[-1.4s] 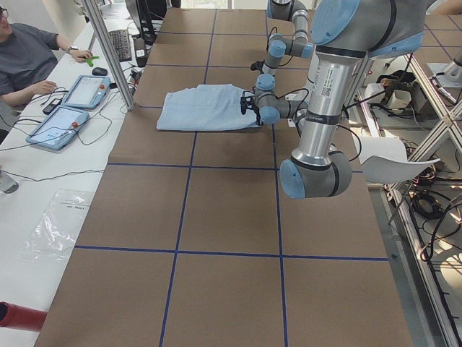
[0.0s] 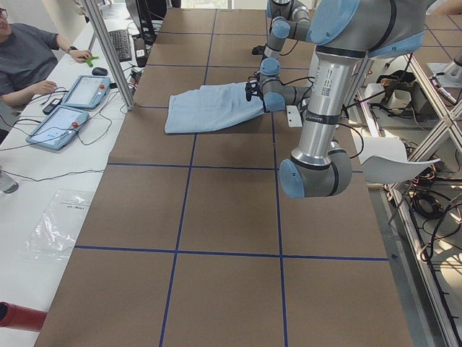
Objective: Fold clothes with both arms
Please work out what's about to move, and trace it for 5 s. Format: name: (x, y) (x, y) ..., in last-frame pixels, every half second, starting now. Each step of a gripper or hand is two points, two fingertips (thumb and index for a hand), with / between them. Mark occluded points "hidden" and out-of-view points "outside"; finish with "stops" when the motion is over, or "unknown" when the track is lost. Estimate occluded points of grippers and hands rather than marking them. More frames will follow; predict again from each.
light blue shirt: (214, 108) (222, 110) (226, 111) (222, 112) (218, 112) stops
robot's left gripper: (266, 110)/(266, 110) (277, 94)/(277, 94) (256, 98)/(256, 98) (225, 107)/(225, 106) (209, 112)/(209, 112) (199, 117)/(199, 117) (197, 124)/(197, 124) (195, 125)/(197, 114) (198, 126)/(201, 112) (199, 131)/(203, 118) (198, 130)/(205, 117)
robot's right gripper: (259, 87)/(259, 87) (269, 73)/(269, 73) (253, 78)/(253, 78) (224, 87)/(224, 87) (208, 92)/(208, 92) (203, 92)/(203, 92) (202, 96)/(202, 95) (196, 94)/(201, 90) (199, 94)/(205, 86) (198, 89)/(203, 80) (199, 56)/(200, 47)

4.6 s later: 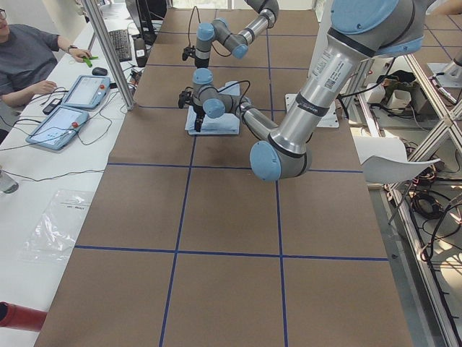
hand on the right: (83, 61)/(90, 57) (84, 60)/(90, 57) (83, 59)/(90, 56) (83, 58)/(89, 54) (79, 58)/(85, 55) (76, 58)/(81, 56) (75, 57)/(80, 56) stops
robot's left gripper: (198, 131)/(203, 118) (197, 130)/(206, 117) (185, 158)/(199, 145) (201, 207)/(213, 188) (215, 229)/(222, 206) (230, 237)/(235, 212) (231, 242)/(236, 217) (232, 244)/(237, 219) (234, 244)/(238, 219) stops
robot's right gripper: (197, 85)/(201, 75) (202, 49)/(201, 40) (221, 18)/(217, 11) (239, 9)/(236, 3) (243, 9)/(240, 2) (243, 9)/(241, 2) (244, 6)/(242, 0) stops

